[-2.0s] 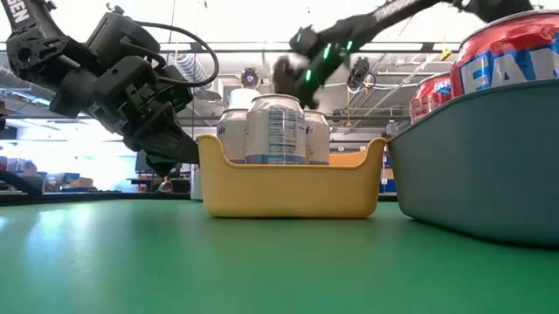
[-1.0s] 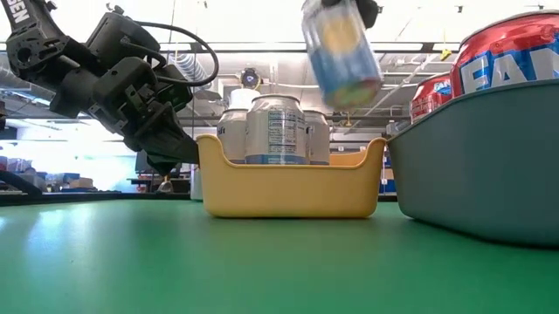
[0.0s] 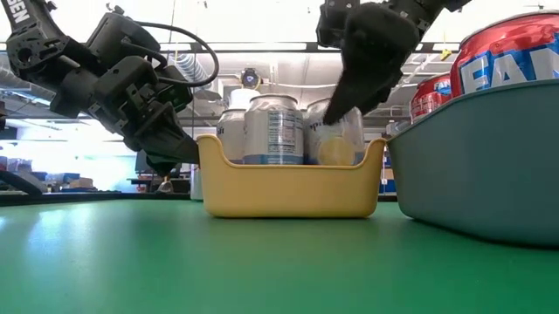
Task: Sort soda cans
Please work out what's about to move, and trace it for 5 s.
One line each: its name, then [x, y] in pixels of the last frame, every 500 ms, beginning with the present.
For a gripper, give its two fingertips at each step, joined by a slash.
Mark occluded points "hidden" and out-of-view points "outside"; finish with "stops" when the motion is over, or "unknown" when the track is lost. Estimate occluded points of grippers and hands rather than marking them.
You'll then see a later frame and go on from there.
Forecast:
yellow plastic bin: [292, 178] [292, 178] [292, 178] [292, 178] [292, 178] [298, 173] [307, 166] [354, 163] [411, 162] stops
dark grey-blue plastic bin: [485, 163] [485, 163] [485, 163] [485, 163] [485, 163] [494, 164] [500, 165] [515, 166] [537, 166] stops
white Spindrift can: [335, 155] [340, 155] [342, 155] [342, 155] [342, 155] [358, 152] [365, 151] hidden hidden hidden hidden
white Spindrift can: [273, 154] [273, 154] [273, 154] [273, 154] [273, 154] [302, 147] [342, 141] [386, 138] [426, 136] stops
white Spindrift can: [240, 160] [240, 160] [240, 160] [240, 160] [240, 160] [241, 150] [260, 138] [303, 129] [350, 124] stops
red Fanta can: [514, 118] [514, 118] [514, 118] [514, 118] [514, 118] [514, 119] [511, 122] [516, 123] [540, 124] [546, 125] [546, 125]
red Fanta can: [444, 141] [444, 141] [444, 141] [444, 141] [444, 141] [453, 142] [458, 143] hidden hidden hidden hidden
robot's left gripper: [206, 159]/[206, 159] [206, 157]/[206, 157] [196, 130]/[195, 129] [206, 147]/[206, 147] [237, 168]/[237, 167] [212, 178]/[212, 177] [229, 156]/[229, 156] [260, 140]/[260, 139] [299, 136]/[298, 135] [220, 69]/[219, 68] outside
robot's right gripper: [328, 124]/[330, 135] [334, 77]/[329, 90] [359, 85]/[356, 89] [363, 92]/[363, 92] [367, 93]/[367, 93] [376, 89]/[376, 89] [397, 67]/[397, 67] [456, 9]/[456, 9] [516, 17]/[516, 17] [463, 8]/[463, 8] [413, 10]/[413, 10]

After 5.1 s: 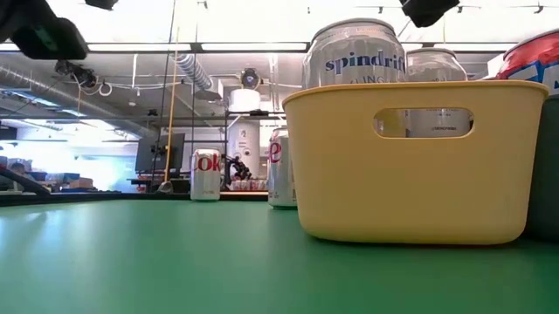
mint green plastic bin: hidden hidden hidden hidden [58, 150] [140, 166] [184, 176] stops
robot's left gripper: outside outside outside outside [84, 166]/[84, 166] [136, 164]/[137, 164] [138, 163]/[147, 159] [190, 103]/[200, 95] [197, 111]/[207, 106] [200, 145]/[210, 142] [205, 144]/[213, 142]
robot's right gripper: [408, 9]/[408, 10] [393, 20]/[393, 20] [390, 24]/[390, 24] [389, 26]/[389, 26] [385, 31]/[385, 31] [363, 58]/[363, 58] [316, 79]/[316, 80] [285, 88]/[289, 97] [285, 77]/[291, 88] [287, 81]/[293, 90] [290, 84]/[295, 93]

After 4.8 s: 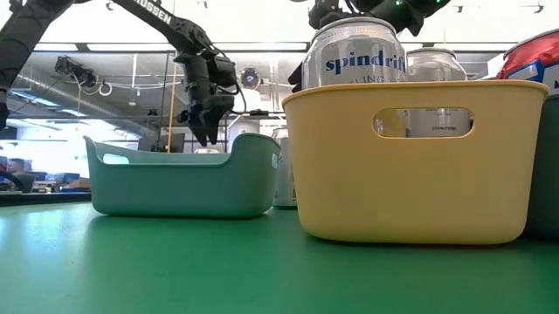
silver Diet Coke can: [205, 175] [205, 175] [205, 175] [205, 175] [208, 174] [211, 166] [219, 150] [229, 120] [190, 106] [166, 108] [177, 136]
robot's left gripper: [205, 147]/[214, 144] [206, 132]/[209, 131] [205, 133]/[210, 132] [200, 142]/[212, 141] [203, 158]/[215, 157] [201, 159]/[211, 158] [211, 133]/[221, 131] [231, 96]/[243, 87] [174, 67]/[190, 56] [158, 85]/[171, 74] [175, 114]/[181, 107]
robot's right gripper: [290, 83]/[294, 93] [291, 85]/[295, 94] [294, 89]/[298, 97] [296, 90]/[298, 98] [296, 88]/[297, 97] [298, 90]/[298, 98] [300, 92]/[299, 100] [304, 97]/[301, 102] stops

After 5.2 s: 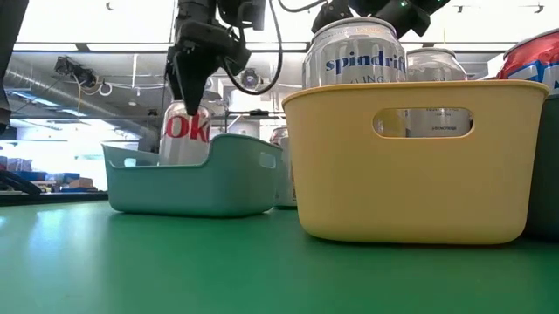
mint green plastic bin: [193, 177] [191, 177] [191, 177] [191, 177] [191, 177] [191, 177] [194, 178] [199, 179] [203, 179] [224, 180] [224, 180]
silver Diet Coke can: [184, 147] [178, 163] [173, 163] [171, 163] [171, 163] [171, 163] [172, 163] [174, 163] [176, 163] [185, 164] [186, 164]
silver Diet Coke can: [287, 168] [287, 168] [287, 168] [287, 168] [287, 168] [287, 168] [277, 164] [261, 157] [244, 150] [243, 149] [230, 167]
robot's left gripper: [184, 120]/[190, 115] [179, 137]/[184, 134] [174, 135]/[178, 132] [191, 108]/[193, 100] [225, 73]/[229, 60] [232, 59]/[233, 47] [223, 76]/[225, 66] [217, 75]/[218, 67] [215, 75]/[215, 66] [214, 76]/[215, 67] [213, 79]/[214, 70]
robot's right gripper: [304, 97]/[302, 102] [306, 99]/[304, 104] [305, 97]/[302, 102] [299, 92]/[298, 97] [284, 109]/[286, 118] [277, 129]/[283, 135] [280, 137]/[285, 141] [248, 46]/[251, 64] [226, 111]/[232, 121] [233, 123]/[239, 128] [215, 142]/[223, 145]

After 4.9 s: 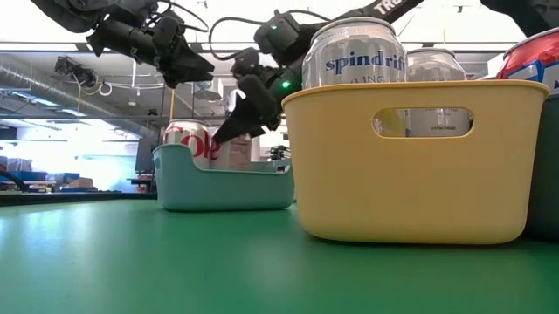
silver Diet Coke can: hidden hidden hidden hidden hidden hidden [264, 86] [231, 124] [222, 156] [220, 162] [219, 162]
robot's right gripper: [218, 140]/[225, 143] [213, 112]/[228, 119] [284, 122]/[291, 124] [296, 144]/[307, 145] [296, 158]/[307, 161] [290, 128]/[297, 132] [267, 44]/[269, 61] [229, 93]/[236, 106] [217, 125]/[226, 133] [214, 128]/[226, 138] [226, 59]/[229, 72]

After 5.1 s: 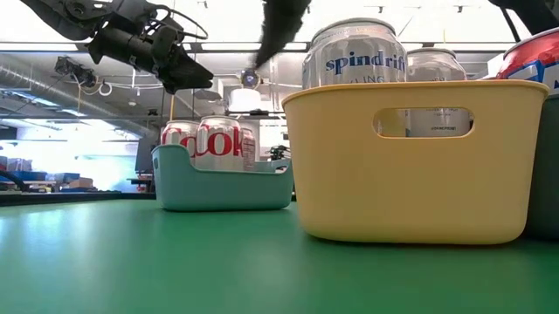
silver Diet Coke can: hidden hidden hidden hidden hidden [299, 75] [291, 104] [279, 137] [272, 156] [268, 165] [267, 165]
robot's left gripper: [213, 84]/[213, 77] [213, 85]/[213, 77] [211, 88]/[211, 81] [211, 89]/[211, 83] [210, 90]/[210, 83] [210, 90]/[210, 83] [210, 91]/[210, 83] [210, 91]/[210, 83] [210, 91]/[210, 84] stops
robot's right gripper: [252, 63]/[253, 69] [349, 104]/[352, 105] [405, 130]/[411, 130] [411, 154]/[417, 152] [419, 170]/[424, 169] [348, 91]/[350, 100] [304, 94]/[302, 102] [293, 126]/[289, 131] [282, 134]/[279, 138] [277, 127]/[275, 130] [271, 111]/[270, 116]

